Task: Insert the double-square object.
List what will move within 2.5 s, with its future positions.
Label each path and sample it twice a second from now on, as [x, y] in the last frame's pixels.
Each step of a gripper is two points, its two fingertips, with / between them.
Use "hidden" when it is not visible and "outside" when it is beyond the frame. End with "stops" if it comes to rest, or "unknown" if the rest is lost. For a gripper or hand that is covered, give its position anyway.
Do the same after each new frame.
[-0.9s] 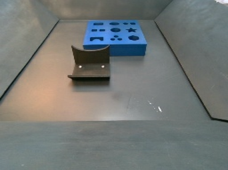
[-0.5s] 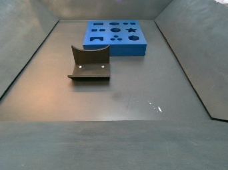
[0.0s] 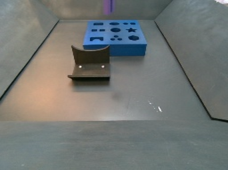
purple double-square object: [109, 4] [108, 8] [107, 12] [104, 15] [100, 17] [98, 18]
robot gripper: outside outside [111, 13]/[110, 11] [108, 14]/[107, 12] [103, 16]/[103, 14] [101, 17]/[101, 15]

